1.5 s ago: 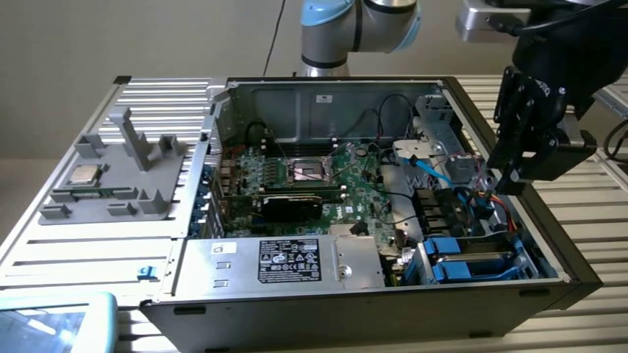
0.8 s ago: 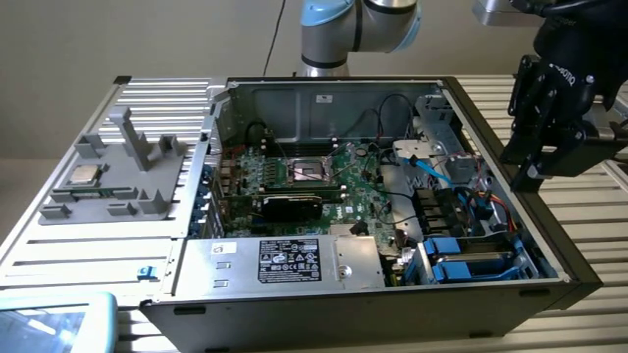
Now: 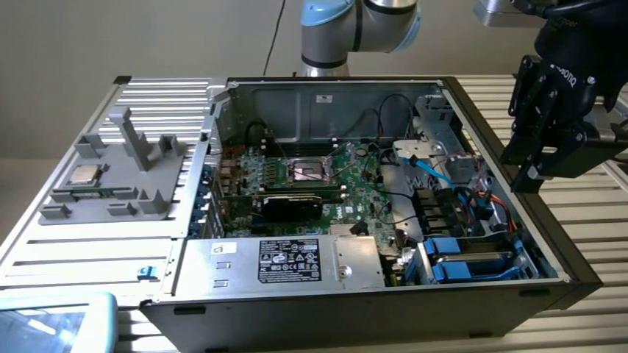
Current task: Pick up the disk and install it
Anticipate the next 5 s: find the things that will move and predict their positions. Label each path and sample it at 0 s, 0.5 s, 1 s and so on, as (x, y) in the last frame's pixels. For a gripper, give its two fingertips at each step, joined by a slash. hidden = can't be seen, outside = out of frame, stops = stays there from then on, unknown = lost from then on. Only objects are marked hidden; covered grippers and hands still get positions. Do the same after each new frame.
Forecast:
gripper: (513, 162)/(523, 187) (513, 162)/(523, 187) (513, 163)/(524, 188) (512, 162)/(522, 188) (517, 168)/(526, 195) (522, 176)/(532, 205) (523, 181)/(534, 211) (517, 177)/(528, 207) (510, 174)/(523, 204) (508, 176)/(522, 206) (507, 181)/(522, 211)

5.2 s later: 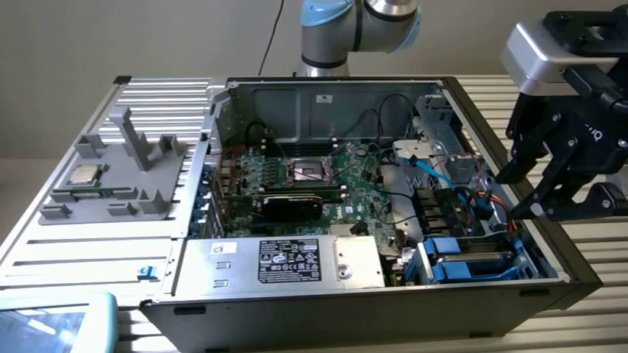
gripper: (507, 182)/(522, 213) (509, 182)/(523, 213) (510, 183)/(525, 214) (511, 189)/(526, 221) (511, 190)/(525, 222) (513, 195)/(528, 227) (514, 203)/(529, 236) (514, 207)/(529, 240) (513, 208)/(529, 242) (509, 209)/(526, 242) (508, 210)/(527, 242)

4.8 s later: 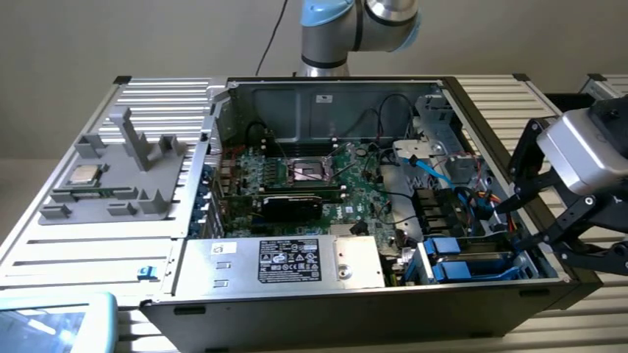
gripper: (507, 210)/(526, 243) (508, 209)/(526, 242) (509, 208)/(526, 241) (511, 207)/(528, 240) (514, 210)/(530, 243) (513, 216)/(529, 249) (506, 219)/(522, 252) (503, 220)/(520, 252) (500, 221)/(517, 252) (497, 221)/(513, 252) (495, 219)/(512, 250)

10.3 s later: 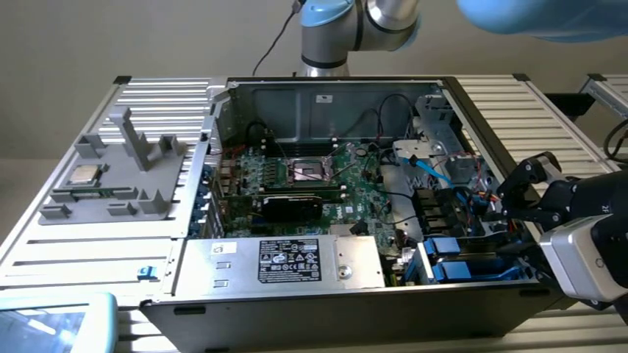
gripper: (492, 216)/(506, 246) (491, 216)/(505, 245) (492, 217)/(504, 243) (496, 225)/(500, 234) (497, 226)/(499, 232) stops

